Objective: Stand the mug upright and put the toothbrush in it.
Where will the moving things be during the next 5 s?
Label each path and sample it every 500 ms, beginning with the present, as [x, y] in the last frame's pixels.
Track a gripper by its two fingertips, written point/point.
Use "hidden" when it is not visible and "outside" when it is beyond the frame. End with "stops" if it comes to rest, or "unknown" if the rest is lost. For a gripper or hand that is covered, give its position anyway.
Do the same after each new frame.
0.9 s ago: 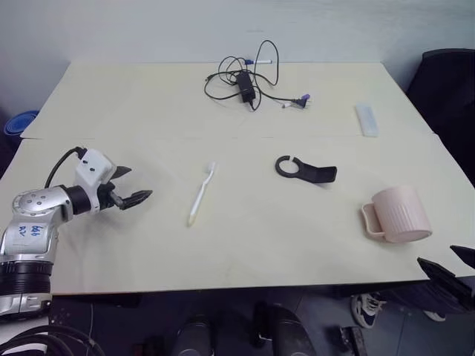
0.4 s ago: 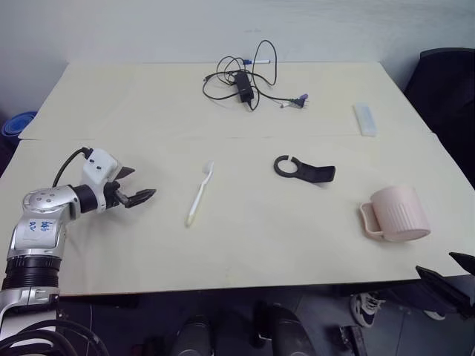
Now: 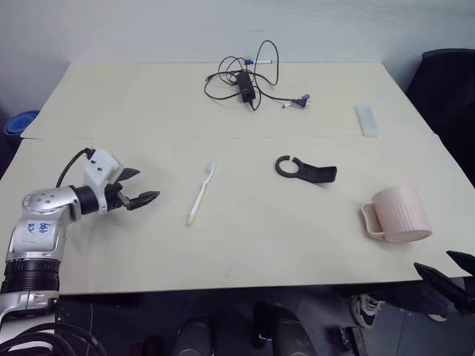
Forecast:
pink ribbed mug: [397, 214] [397, 214] [391, 212] [393, 211] [395, 211] [396, 210] [399, 211] [401, 212] [403, 212] [408, 211] [372, 203]
black plastic ring bracket: [306, 170] [306, 170] [300, 168] [358, 170] [416, 173] [459, 191] hidden hidden hidden [433, 226] [431, 225]
left gripper: [140, 171]/[160, 192] [190, 170]/[197, 207] [228, 179]/[228, 220] [241, 176]/[240, 218] [253, 173]/[252, 215] [265, 170]/[263, 212] [267, 169]/[265, 212] [269, 169]/[266, 211] [267, 168]/[265, 210] [266, 168]/[264, 209] [247, 165]/[250, 205]
right gripper: [413, 263]/[446, 251] [347, 211]/[370, 177] [313, 190]/[315, 158] [366, 191]/[370, 169] [419, 193]/[426, 181] [464, 214]/[473, 208] [412, 208]/[427, 202] [359, 202]/[381, 197] [371, 209]/[410, 202] [374, 214]/[431, 205] [339, 210]/[391, 201]

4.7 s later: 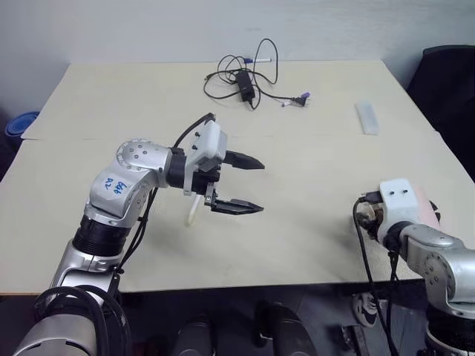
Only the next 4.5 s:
pink ribbed mug: [409, 210] [347, 198] [284, 186] [237, 175] [247, 172] [253, 173] stops
white toothbrush: [200, 194] [200, 194] [200, 194] [200, 194] [200, 194] [200, 194] [198, 190] [191, 182] [222, 115] [269, 136]
black plastic ring bracket: [433, 226] [429, 224] [424, 222] [421, 220] [421, 220] hidden [434, 229] stops
left gripper: [265, 168]/[264, 209] [235, 164]/[240, 203] [205, 160]/[217, 196] [181, 157]/[197, 191] [179, 162]/[197, 187] [186, 172]/[202, 182] [201, 179]/[207, 183] [194, 174]/[200, 178] [225, 103]/[230, 107] [273, 99]/[284, 105]
right gripper: [373, 214]/[435, 204] [317, 208]/[362, 199] [261, 201]/[290, 193] [217, 201]/[232, 189] [244, 214]/[258, 184] [281, 201]/[295, 163] [285, 187]/[302, 148] [292, 194]/[309, 154] [297, 189]/[316, 151] [304, 177]/[327, 142]

